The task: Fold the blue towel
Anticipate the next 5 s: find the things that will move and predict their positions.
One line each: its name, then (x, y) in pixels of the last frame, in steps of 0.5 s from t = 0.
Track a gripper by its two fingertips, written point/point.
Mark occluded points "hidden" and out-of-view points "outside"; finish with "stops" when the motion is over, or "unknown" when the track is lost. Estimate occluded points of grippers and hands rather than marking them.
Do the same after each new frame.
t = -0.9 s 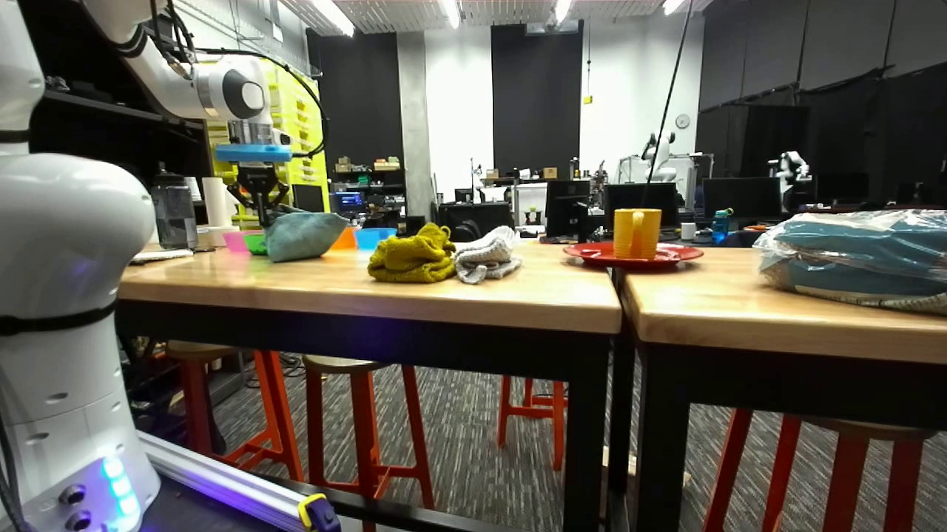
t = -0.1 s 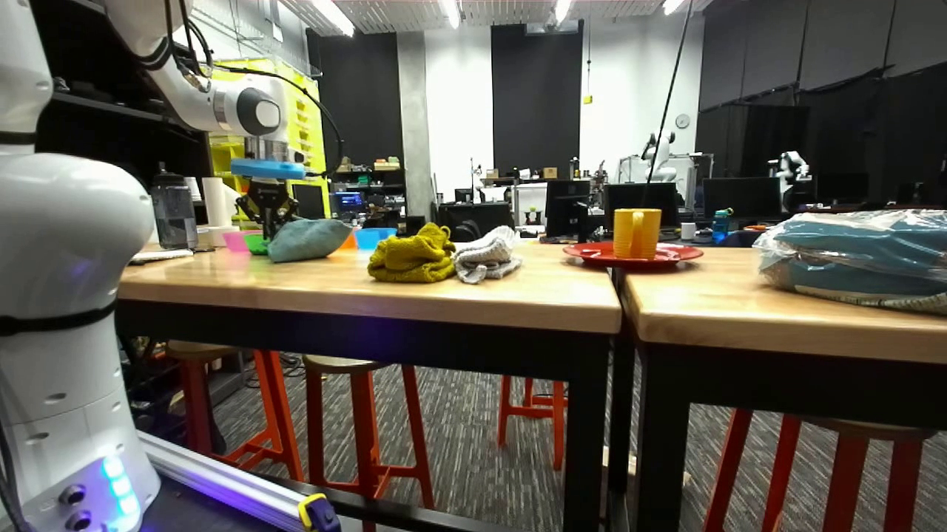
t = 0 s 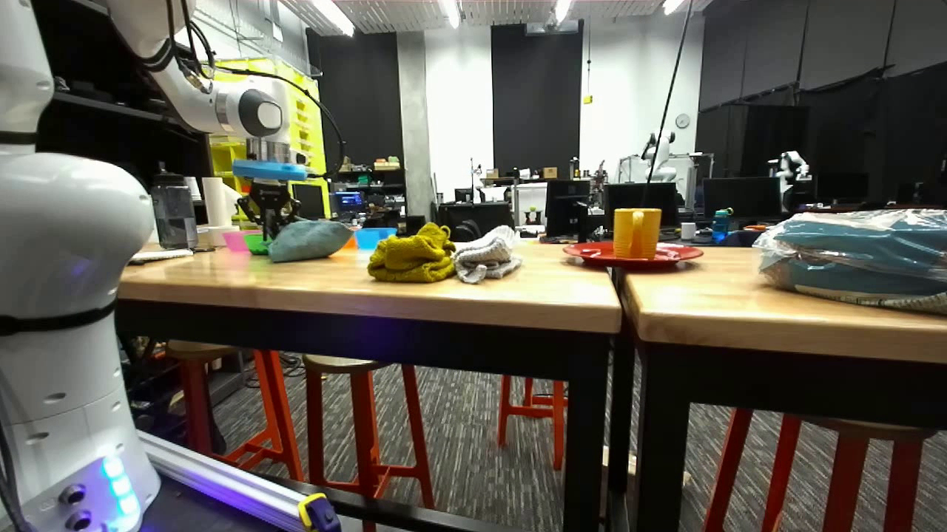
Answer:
gripper: (276, 241)/(267, 240) (289, 232)/(259, 231) (290, 200)/(250, 199) (307, 200)/(270, 201) (316, 209)/(288, 210) (314, 228)/(296, 228) (322, 245)/(306, 245) (324, 253)/(310, 251) (320, 234)/(305, 233) (301, 210)/(281, 209) (283, 187)/(256, 187)

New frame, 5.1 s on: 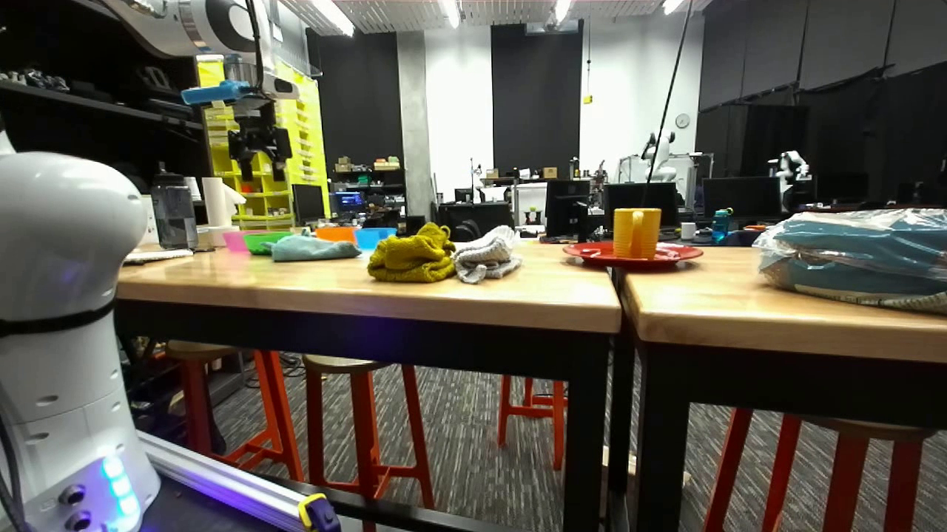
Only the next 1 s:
gripper: (280, 183)/(250, 183) (269, 169)/(234, 170) (254, 164)/(215, 164)

